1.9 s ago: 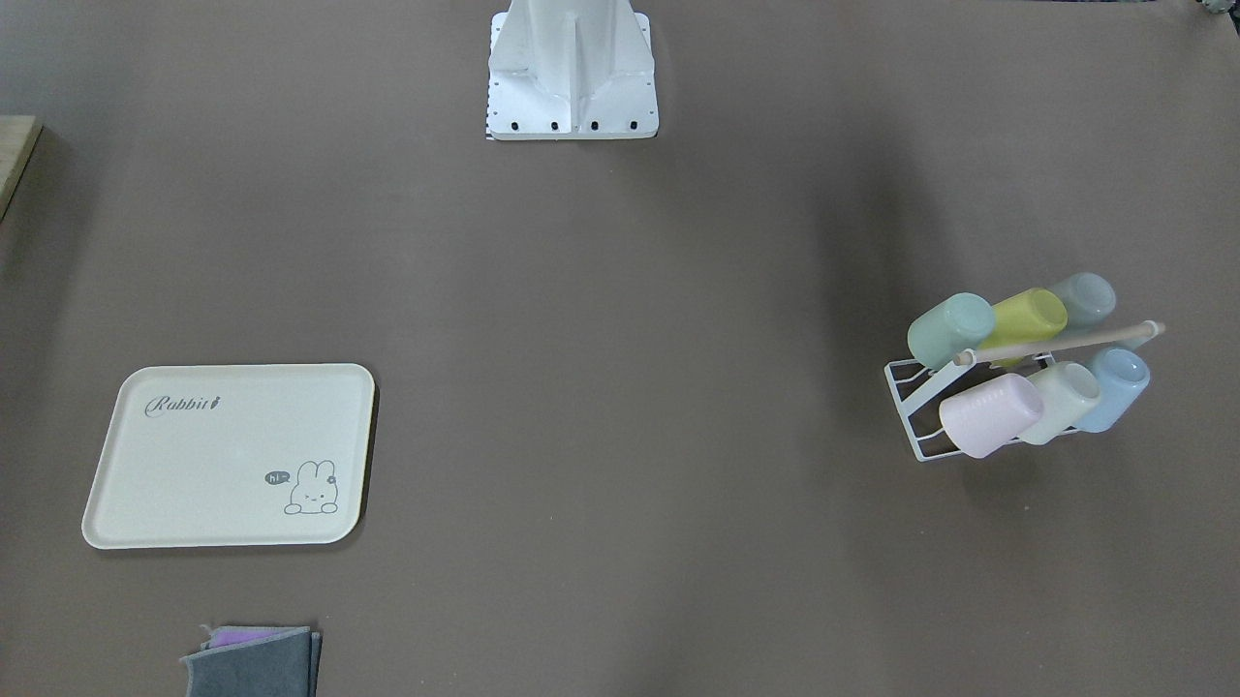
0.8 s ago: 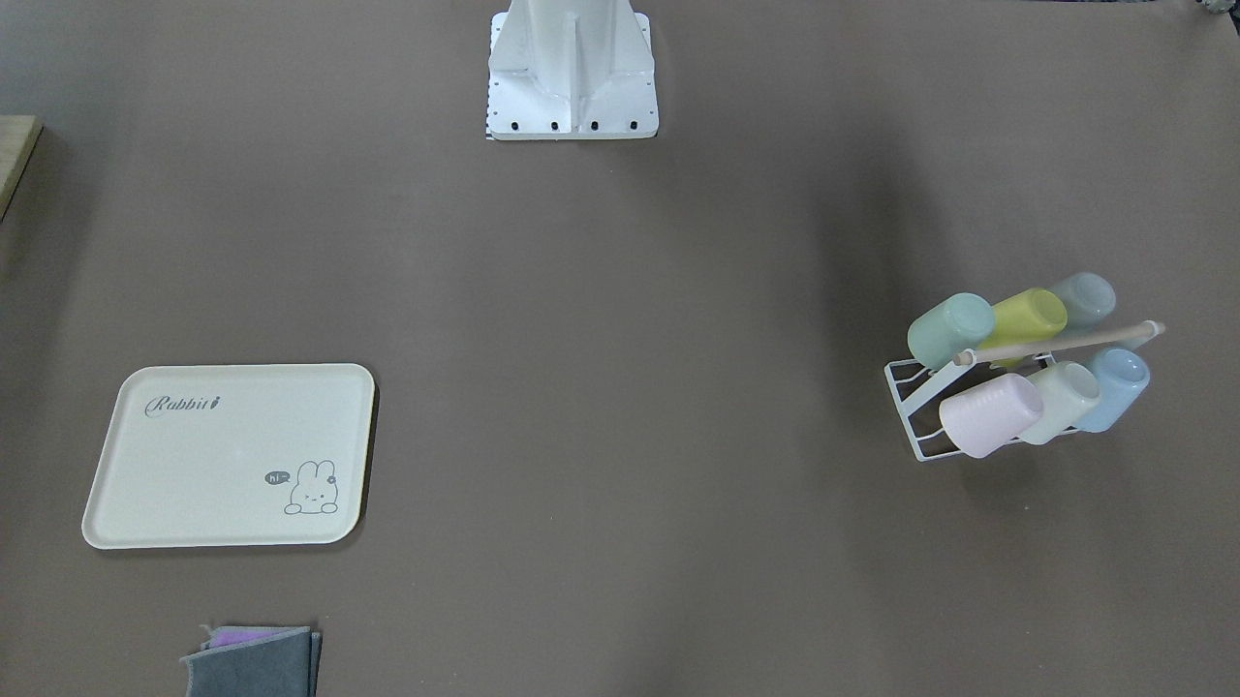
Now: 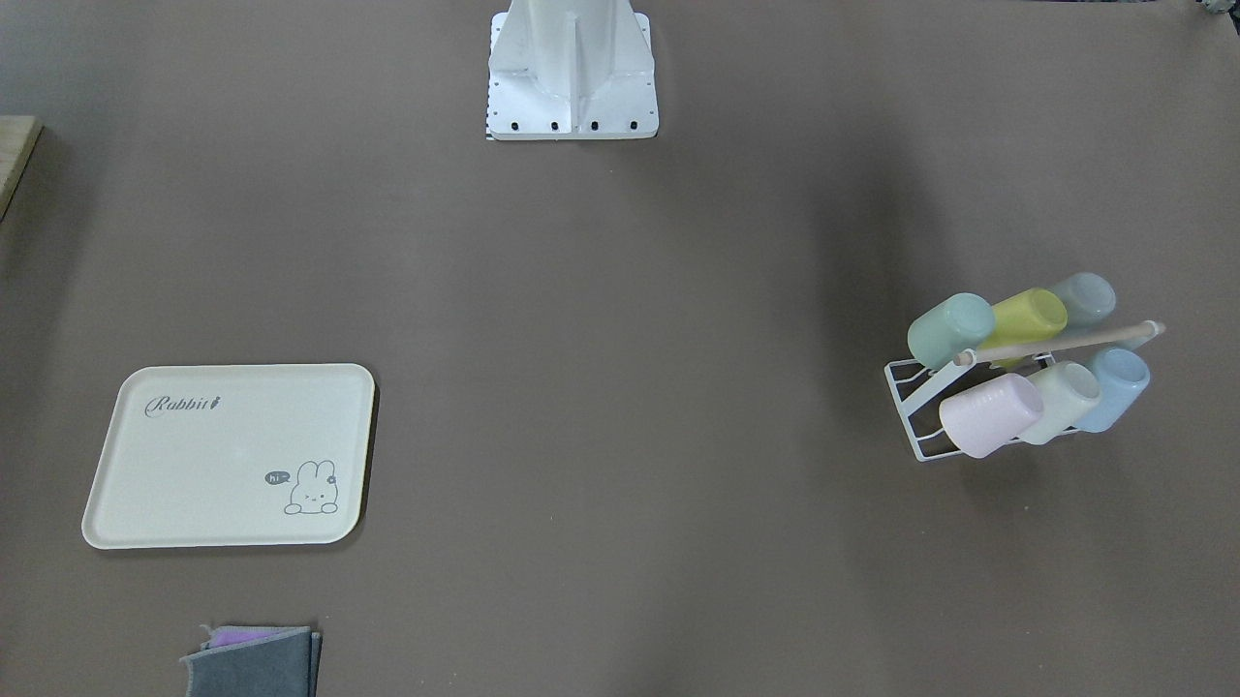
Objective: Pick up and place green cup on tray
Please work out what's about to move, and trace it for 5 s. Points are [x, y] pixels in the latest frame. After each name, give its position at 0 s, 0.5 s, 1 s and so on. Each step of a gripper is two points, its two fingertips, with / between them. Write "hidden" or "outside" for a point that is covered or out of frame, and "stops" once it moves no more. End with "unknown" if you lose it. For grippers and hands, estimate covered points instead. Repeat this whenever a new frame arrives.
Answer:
robot's left gripper: outside outside [1234, 200]/[1136, 183] [1091, 188]/[999, 165] [969, 212]/[906, 185] [931, 229]/[890, 206] [904, 232]/[885, 217] [916, 240]/[923, 223] [919, 264]/[943, 238] [921, 290]/[953, 261] [921, 301]/[956, 270]
robot's right gripper: outside outside outside outside outside [43, 447]/outside [83, 455]/[16, 476] [108, 466]/[56, 484] [105, 474]/[83, 482] stops

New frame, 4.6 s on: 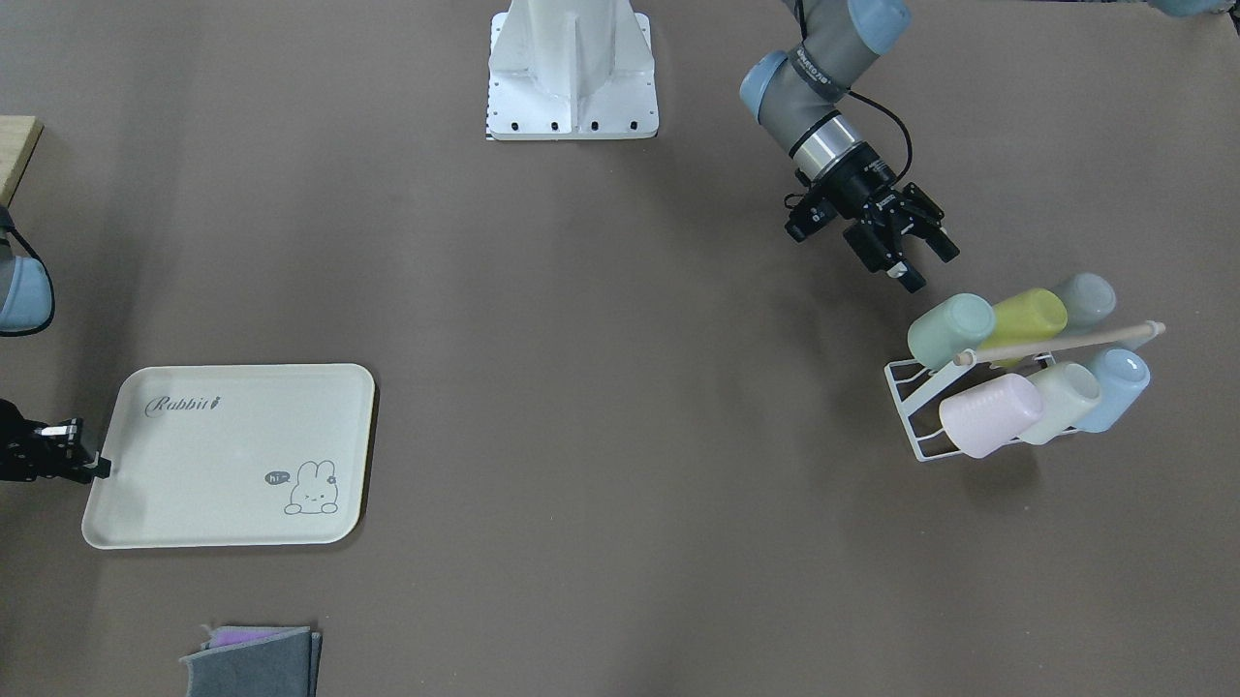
white rabbit tray: [231, 455] [235, 448] [239, 441] [269, 432] [384, 418] [498, 404] [586, 393] [609, 391] stops
robot's left gripper: [921, 293]/[953, 263] [921, 302]/[957, 271] [920, 311]/[965, 277] [923, 318]/[968, 283] [924, 322]/[970, 288] [944, 333]/[988, 297] [953, 344]/[994, 309] [954, 350]/[996, 314] [952, 353]/[995, 317] stops
robot's right gripper: [103, 475]/[86, 480] [106, 476]/[91, 481] [102, 478]/[98, 479] [120, 482]/[117, 483] [215, 471]/[212, 472] [364, 441]/[361, 442] [462, 412]/[459, 412] [489, 402]/[485, 403] [428, 426]/[391, 429] [168, 473]/[81, 485] outside

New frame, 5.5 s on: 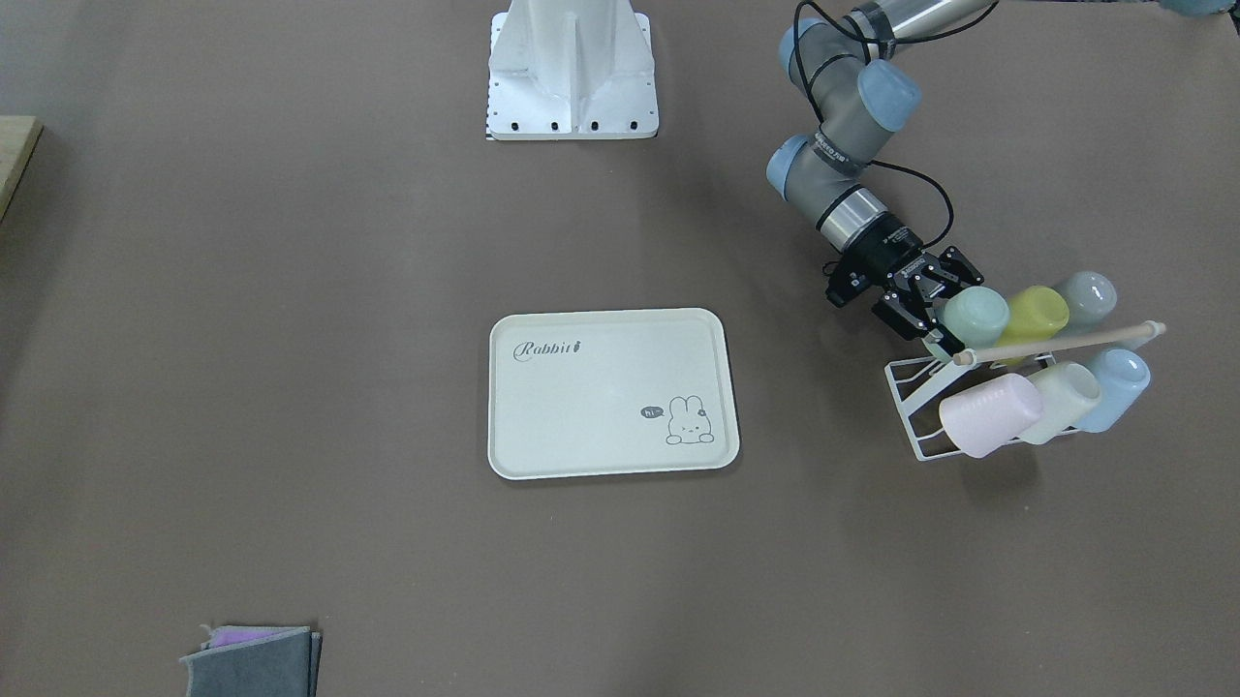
green cup: [967, 321] [961, 323] [956, 325] [960, 323] [973, 314] [983, 297] [974, 282] [961, 270] [955, 264] stops
robot's left gripper: [962, 350]/[994, 323] [958, 347]/[990, 321] [943, 353]/[977, 328] [958, 354]/[992, 327] [977, 338]/[1011, 312] [981, 323]/[1015, 299] [969, 309]/[1004, 289] [948, 284]/[977, 276] [950, 269]/[967, 260] [970, 275]/[966, 260] [979, 274]/[960, 259]

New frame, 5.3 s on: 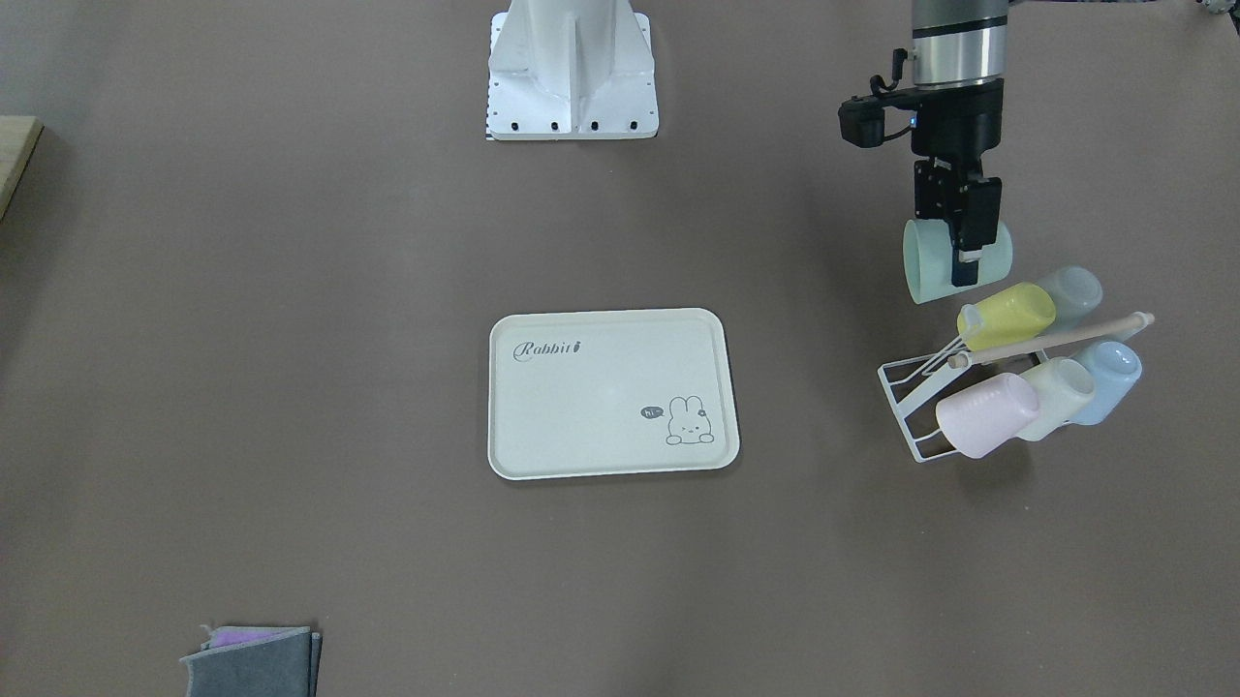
green cup: [955, 257] [868, 296] [781, 335] [687, 363] [634, 365] [601, 356] [568, 346] [564, 348] [577, 357] [587, 363] [596, 366]
robot's left gripper: [960, 286]/[936, 267] [907, 318]/[875, 293] [798, 364]/[763, 335] [702, 395]/[665, 364] [628, 405]/[589, 371] [586, 385]/[548, 348] [566, 374]/[532, 337] [578, 377]/[544, 338] [591, 388]/[553, 350] [593, 387]/[555, 349] [610, 394]/[572, 359]

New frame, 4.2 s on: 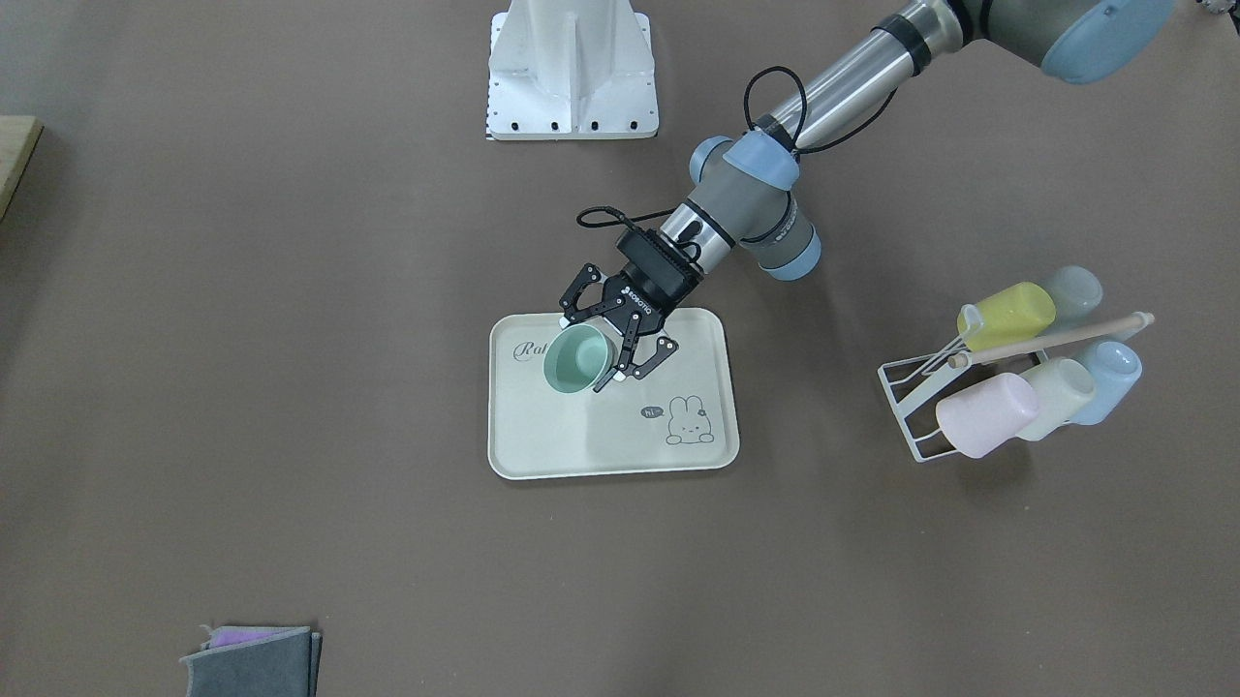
green cup: [581, 360] [590, 364] [599, 367] [604, 368] stops
robot's left gripper: [592, 388]/[554, 351] [598, 389]/[560, 351] [612, 395]/[574, 360] [617, 396]/[580, 362] [622, 395]/[585, 361] [621, 393]/[583, 357] [625, 392]/[579, 348] [614, 381]/[564, 330] [588, 376]/[533, 320] [570, 377]/[515, 316] [600, 402]/[541, 332]

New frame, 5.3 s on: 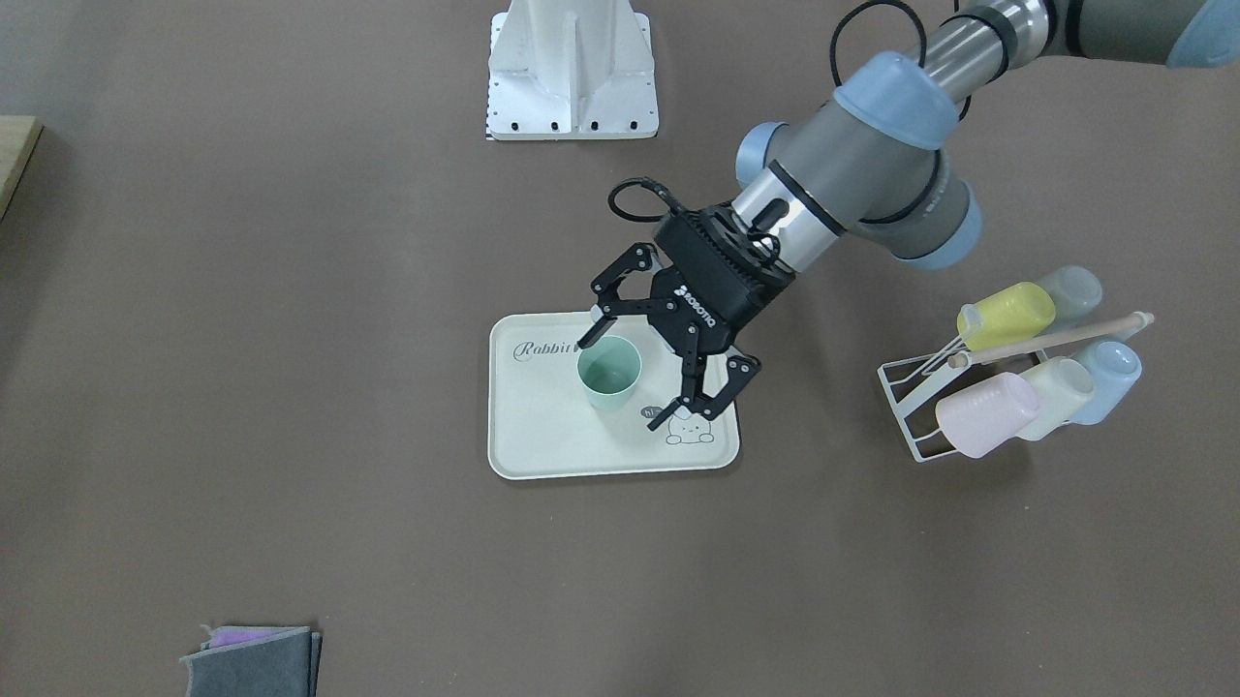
robot's left gripper: [653, 423]/[590, 349] [780, 409]/[711, 333] [875, 308]/[803, 233] [1041, 308]/[972, 249] [1178, 288]/[1120, 255] outside/[1181, 265] outside/[1226, 251] outside outside stops

